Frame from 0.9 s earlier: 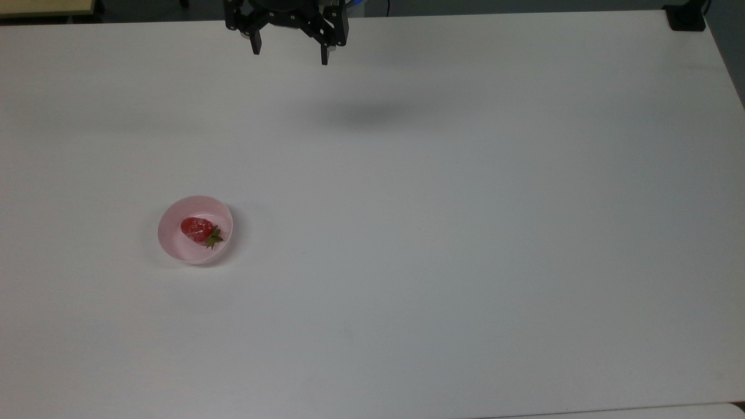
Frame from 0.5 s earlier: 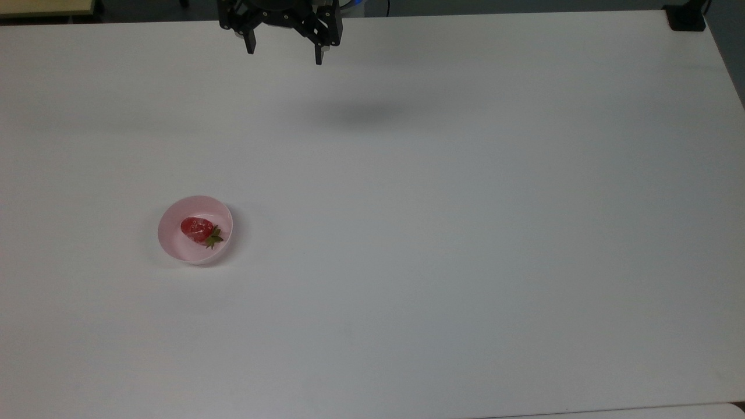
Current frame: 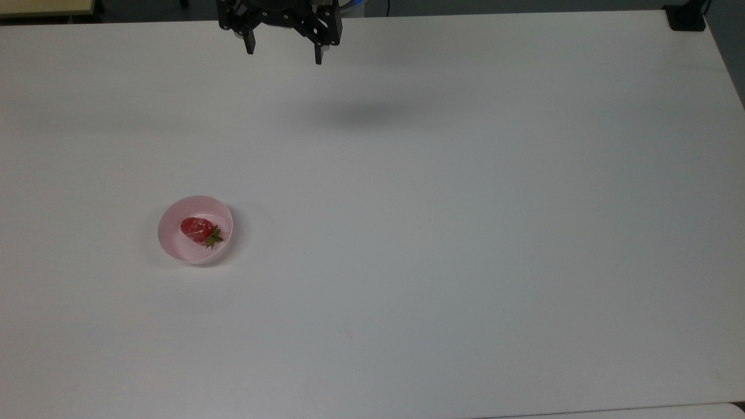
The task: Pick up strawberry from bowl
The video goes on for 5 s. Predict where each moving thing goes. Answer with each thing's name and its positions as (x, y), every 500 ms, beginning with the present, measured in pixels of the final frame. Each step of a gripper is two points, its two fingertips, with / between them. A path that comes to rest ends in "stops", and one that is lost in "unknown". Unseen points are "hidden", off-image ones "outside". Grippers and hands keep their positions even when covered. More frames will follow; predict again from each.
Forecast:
red toy strawberry: (201, 232) (201, 232) (201, 232) (201, 232) (205, 229) (203, 232) (197, 231) (143, 226) (58, 256) (70, 285) (71, 286)
gripper: (253, 49)/(315, 58) (193, 94)/(255, 105) (176, 199)/(229, 210) (153, 221)/(204, 227) (173, 230)/(222, 233) (188, 237)/(217, 237) (187, 238)/(212, 239) (138, 232)/(164, 235) (50, 261)/(73, 270) (40, 268)/(82, 288) (38, 241)/(88, 265)

